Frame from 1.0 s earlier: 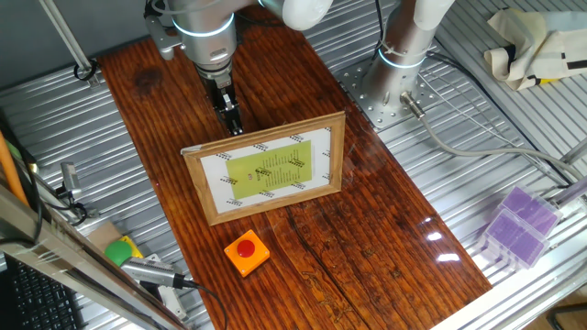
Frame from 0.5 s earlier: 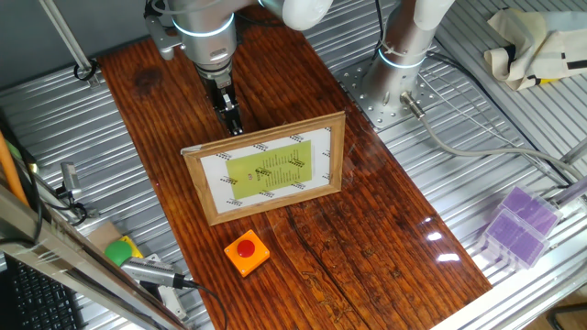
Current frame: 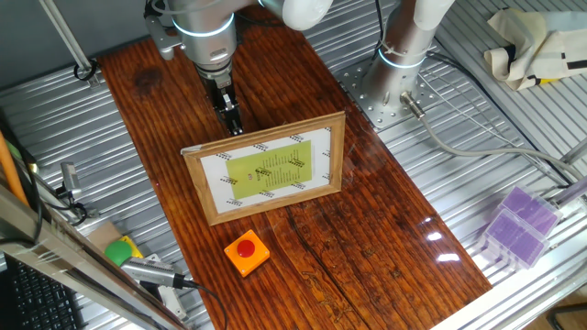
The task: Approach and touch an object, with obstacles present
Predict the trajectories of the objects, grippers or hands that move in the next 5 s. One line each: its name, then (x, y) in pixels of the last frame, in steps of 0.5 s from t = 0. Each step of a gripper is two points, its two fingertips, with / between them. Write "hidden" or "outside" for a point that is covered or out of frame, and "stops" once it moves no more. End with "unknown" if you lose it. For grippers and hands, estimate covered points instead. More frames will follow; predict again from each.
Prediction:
gripper: (234, 133)/(217, 103) (234, 133)/(217, 104) (233, 128)/(221, 113) (228, 115)/(228, 114) (226, 120)/(226, 120) (222, 146)/(222, 146) (223, 159)/(223, 159) stops

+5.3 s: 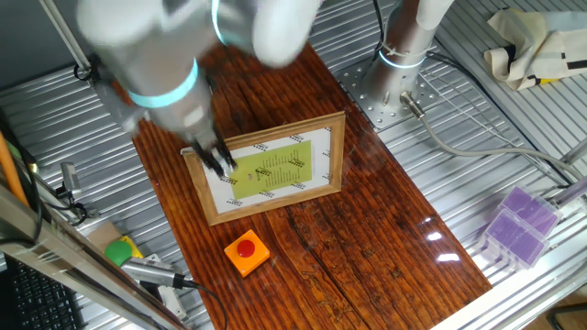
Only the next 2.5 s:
gripper: (225, 173)/(225, 173) (225, 200)/(225, 200) (224, 214)/(224, 214) (229, 226)/(229, 226) (235, 234)/(235, 234) (238, 238)/(238, 238)

